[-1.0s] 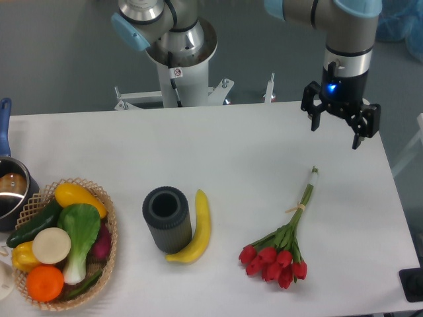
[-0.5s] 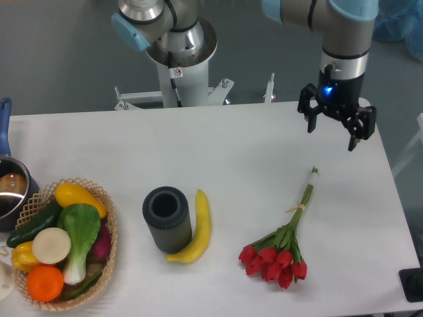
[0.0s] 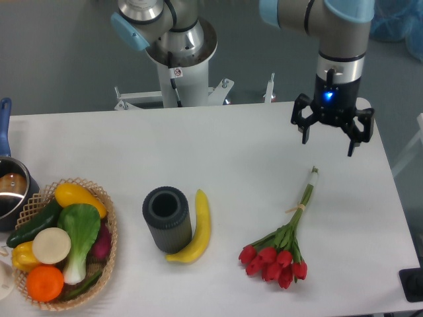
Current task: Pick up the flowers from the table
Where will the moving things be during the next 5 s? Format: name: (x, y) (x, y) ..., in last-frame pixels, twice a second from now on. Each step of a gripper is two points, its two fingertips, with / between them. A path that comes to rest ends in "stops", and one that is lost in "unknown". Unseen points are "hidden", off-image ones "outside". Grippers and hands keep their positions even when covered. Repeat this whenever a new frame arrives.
bunch of red tulips: (282, 244) (282, 244) (282, 244) (282, 244) (282, 244) (282, 244) (284, 246) (285, 245) (288, 245) (281, 240) (276, 229)
gripper: (351, 153)/(309, 142) (332, 178)/(292, 166) (321, 205)/(285, 190) (317, 226)/(283, 210) (314, 234)/(282, 217) (308, 238)/(276, 221) (299, 237)/(281, 227) (298, 235)/(285, 228) (303, 233)/(289, 225) (296, 229)/(279, 221) (283, 212)/(265, 204)

